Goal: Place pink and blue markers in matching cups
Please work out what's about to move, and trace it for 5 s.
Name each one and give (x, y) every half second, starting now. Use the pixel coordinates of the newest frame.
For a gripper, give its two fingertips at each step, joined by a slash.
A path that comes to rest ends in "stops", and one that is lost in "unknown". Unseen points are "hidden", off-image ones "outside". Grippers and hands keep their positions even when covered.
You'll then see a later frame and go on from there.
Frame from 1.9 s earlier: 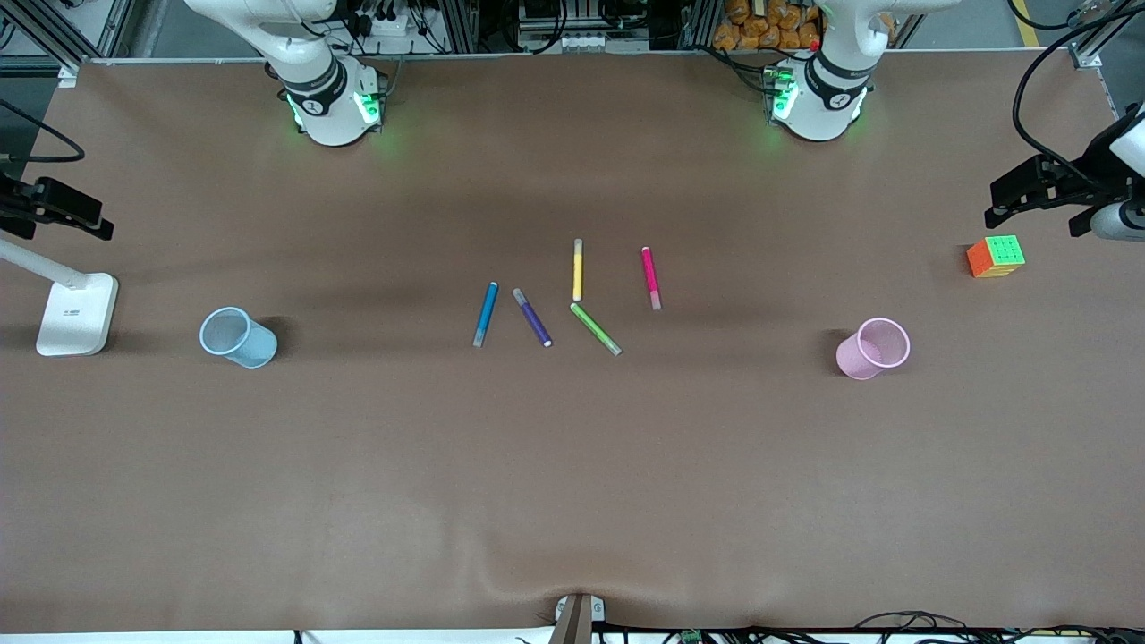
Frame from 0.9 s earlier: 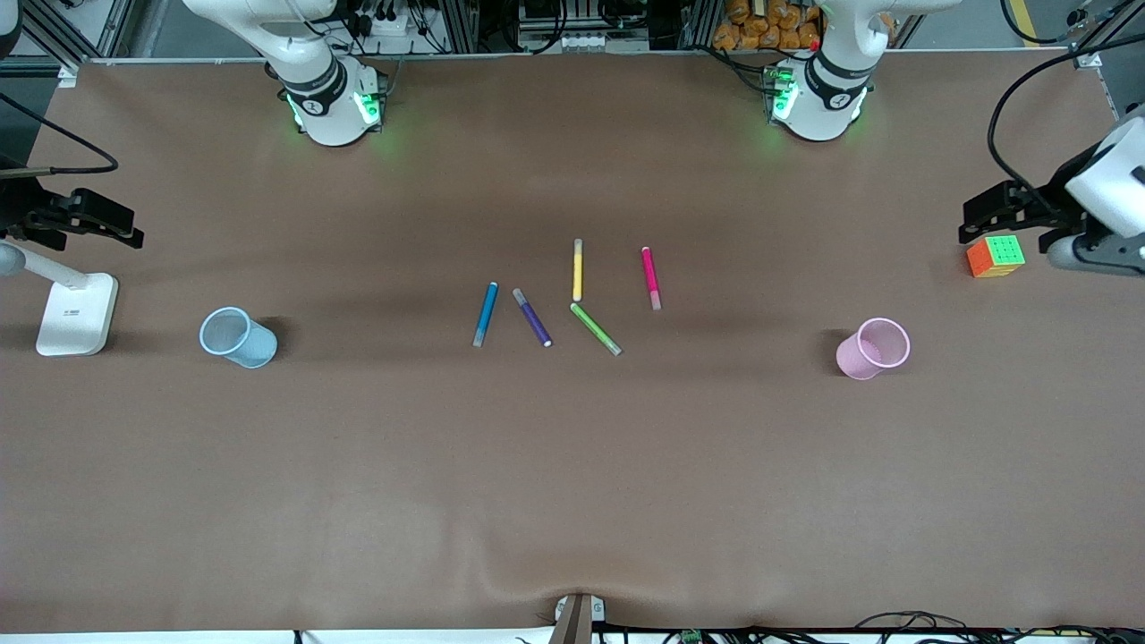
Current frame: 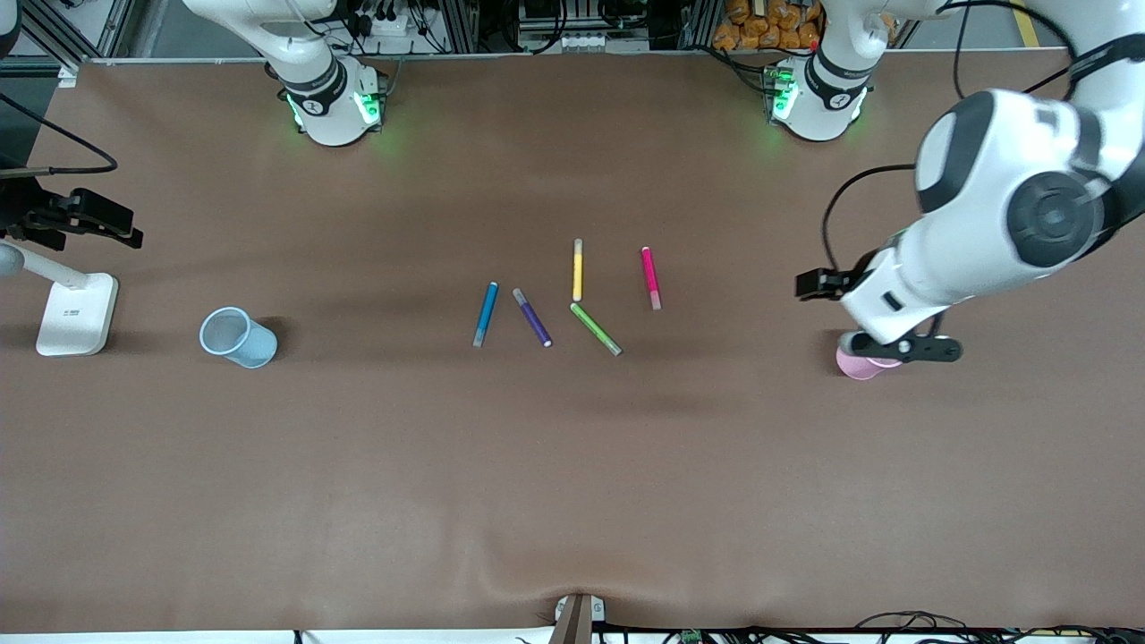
pink marker: (651, 277) (651, 277) (651, 277) (651, 277) hidden hidden hidden (663, 280) (704, 286) (793, 304) (881, 323)
robot's left gripper: (807, 297)/(869, 300) (732, 310)/(790, 308) (675, 312)/(728, 306) (650, 310)/(698, 303) (633, 310)/(678, 303) (640, 311)/(672, 305) (645, 306)/(661, 303) (649, 307)/(657, 306) (687, 312)/(695, 310) (805, 344)/(815, 343) (893, 362)/(903, 363)

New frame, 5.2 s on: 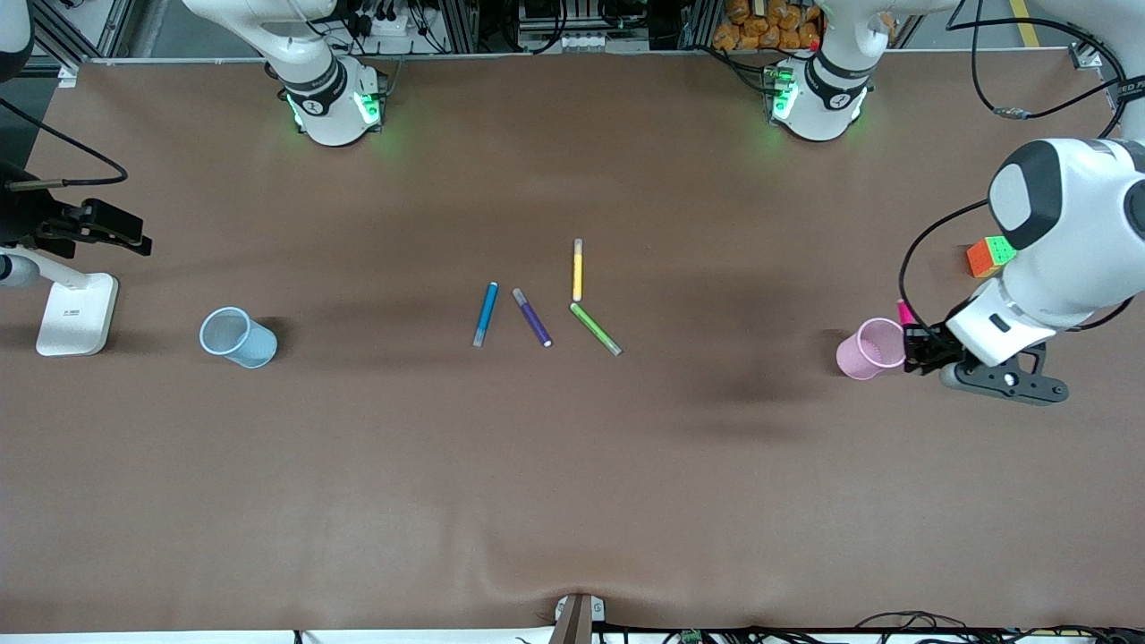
pink marker: (907, 329) (903, 334) (900, 338) (896, 340) (888, 343) (880, 347) stops
robot's left gripper: (911, 370)/(922, 372) (914, 378)/(925, 380) (899, 374)/(909, 377) (897, 373)/(907, 376) (892, 374)/(902, 377) (881, 376)/(891, 379) (872, 376)/(911, 386) (886, 383)/(946, 400) (884, 383)/(946, 397) (895, 337)/(959, 345) (906, 256)/(975, 259)
robot's right gripper: (76, 251)/(147, 248) (75, 251)/(146, 248) (74, 251)/(146, 248) (75, 252)/(146, 249) (75, 252)/(146, 249) (100, 272)/(169, 267) (247, 349)/(307, 344) (347, 358)/(401, 349) (410, 353)/(458, 346) (457, 335)/(502, 329) (457, 329)/(501, 327)

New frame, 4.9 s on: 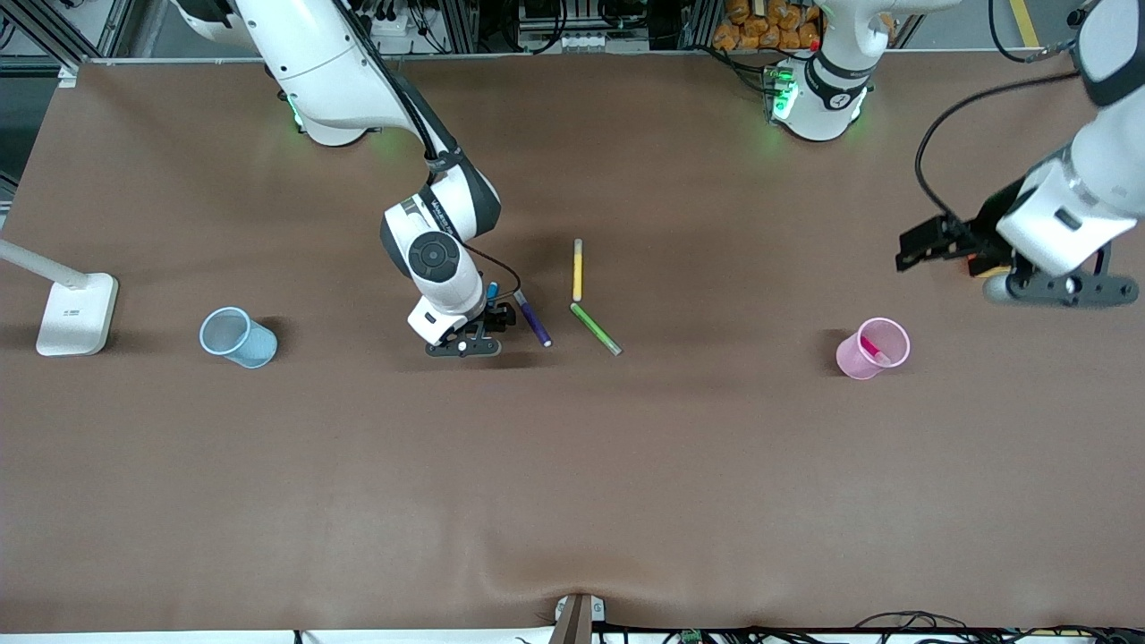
blue marker: (485, 313) (485, 313) (485, 313) hidden hidden (317, 367) (245, 353) (211, 324) (217, 321) (221, 325) (227, 333)
robot's left gripper: (902, 270)/(969, 273) (908, 238)/(981, 240) (939, 236)/(1011, 234) (965, 236)/(1037, 237) (967, 234)/(1041, 236) (966, 233)/(1041, 236) (971, 234)/(1045, 236) (984, 234)/(1057, 235) stops
robot's right gripper: (456, 330)/(500, 327) (456, 331)/(501, 331) (470, 333)/(493, 333) (463, 345)/(471, 345) (400, 377)/(409, 375) (318, 388)/(327, 382) (235, 376)/(245, 369) (223, 327)/(228, 319) (228, 321)/(231, 312) (226, 326)/(229, 317) (233, 329)/(234, 320)

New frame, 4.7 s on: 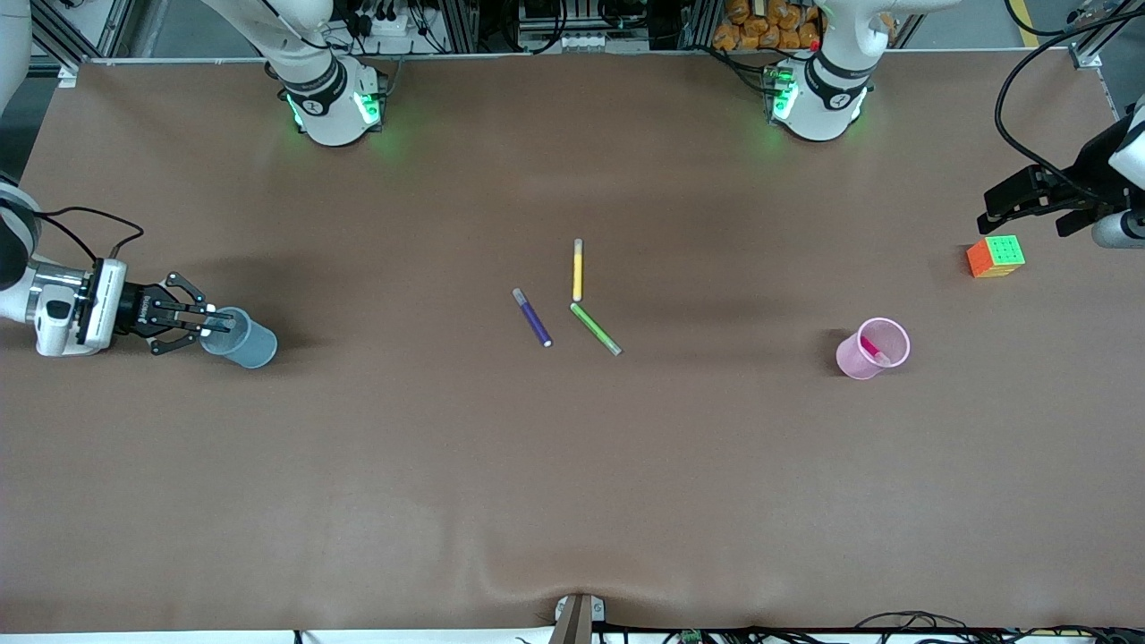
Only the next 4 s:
robot's right gripper: (230, 328)/(232, 319) (227, 336)/(231, 322) (189, 368)/(203, 314) (183, 361)/(199, 305) (165, 334)/(194, 284) (133, 310)/(180, 275) (103, 281)/(167, 263) (89, 242)/(155, 236) (98, 220)/(164, 219)

